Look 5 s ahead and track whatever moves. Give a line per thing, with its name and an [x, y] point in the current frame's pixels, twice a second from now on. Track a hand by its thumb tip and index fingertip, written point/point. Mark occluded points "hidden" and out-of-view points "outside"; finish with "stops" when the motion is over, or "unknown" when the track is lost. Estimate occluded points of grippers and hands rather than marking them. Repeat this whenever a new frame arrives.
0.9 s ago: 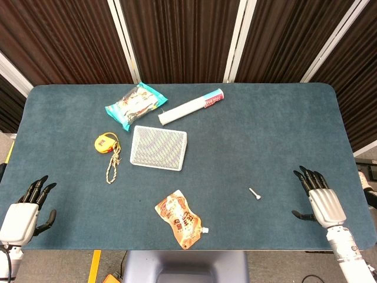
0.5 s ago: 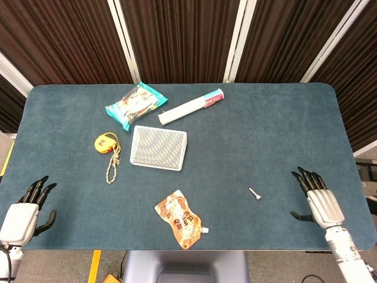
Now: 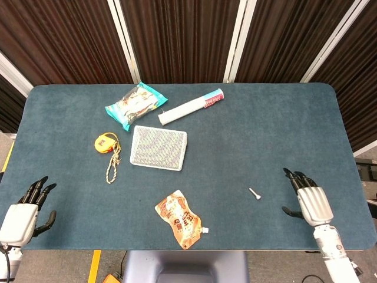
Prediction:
left robot hand: [54, 212]/[56, 185] [55, 212]/[57, 185] [56, 213]/[58, 186] [57, 213]/[59, 187] [58, 214]/[60, 187] [59, 214]/[61, 188] [59, 215]/[62, 188] [60, 216]/[63, 189] [61, 217]/[65, 190] [62, 218]/[66, 191] [63, 218]/[68, 192]
right robot hand: [283, 208]/[284, 169] [267, 197]/[265, 176] [260, 190]/[260, 180] [258, 195]/[257, 185] [257, 197]/[257, 189] [257, 197]/[257, 190] [256, 196]/[256, 190] [255, 195]/[254, 189] [253, 196]/[252, 190] stops

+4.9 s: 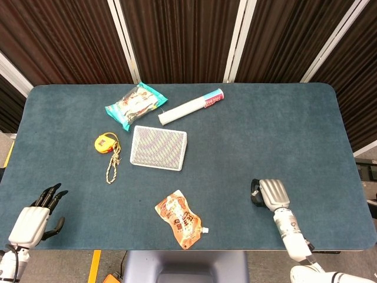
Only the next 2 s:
left robot hand: [63, 218]/[68, 192] [64, 218]/[68, 192] [61, 217]/[65, 190] [59, 217]/[61, 189] [55, 217]/[58, 190]
right robot hand: [253, 197]/[253, 190] [252, 198]/[251, 186] [269, 200]/[269, 177] [286, 203]/[287, 170] [301, 206]/[305, 167]

